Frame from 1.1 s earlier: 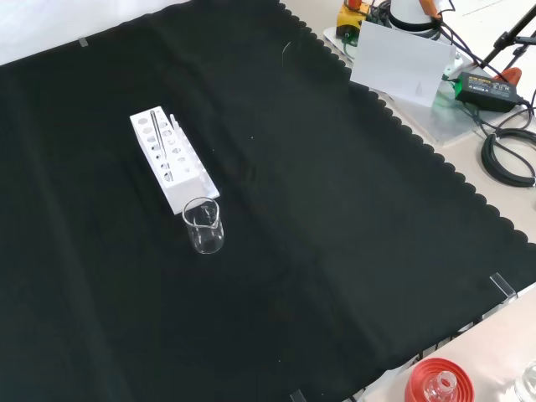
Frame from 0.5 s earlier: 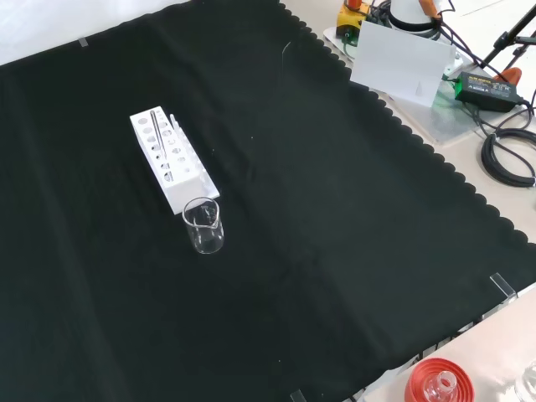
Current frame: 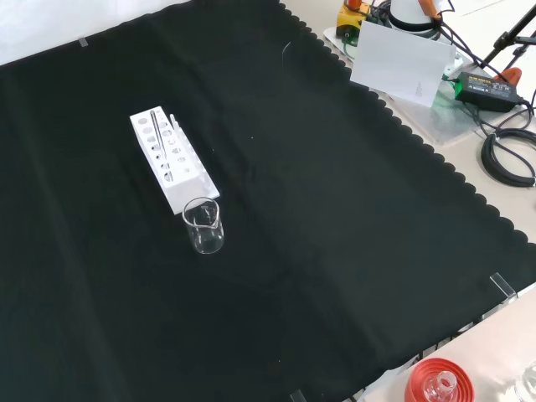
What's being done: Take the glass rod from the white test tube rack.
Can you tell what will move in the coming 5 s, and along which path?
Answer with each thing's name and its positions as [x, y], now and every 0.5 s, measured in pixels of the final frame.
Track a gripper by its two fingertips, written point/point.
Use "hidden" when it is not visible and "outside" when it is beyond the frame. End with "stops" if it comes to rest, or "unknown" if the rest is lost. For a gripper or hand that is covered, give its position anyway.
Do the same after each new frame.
robot gripper: outside outside outside [137, 10]/[189, 16] [126, 37]/[175, 39] [117, 67]/[162, 64] [123, 82]/[166, 77] [128, 97]/[170, 89] [131, 109]/[172, 99] [131, 120]/[172, 107] [133, 128]/[172, 114]

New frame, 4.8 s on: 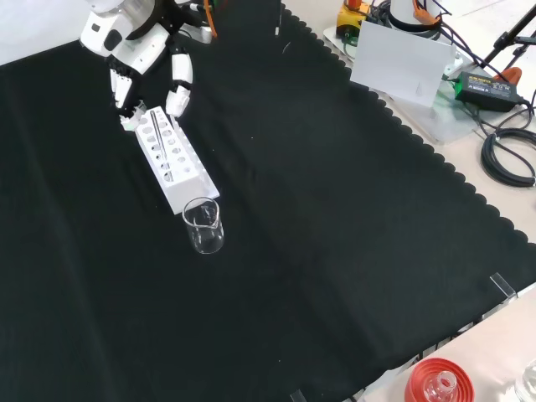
glass rod: [163, 157] [163, 157] [163, 157] [163, 157] [163, 157] [163, 157] [163, 148] [161, 133] [158, 116] [159, 108] [160, 103]
robot gripper: [131, 126]/[173, 112] [134, 129]/[172, 115] [137, 132]/[171, 119] [140, 134]/[169, 121] [145, 133]/[163, 123] [150, 133]/[161, 126] [152, 123]/[161, 117] [151, 104]/[161, 99] [151, 87]/[162, 82] [152, 79]/[164, 75] [153, 75]/[165, 70]

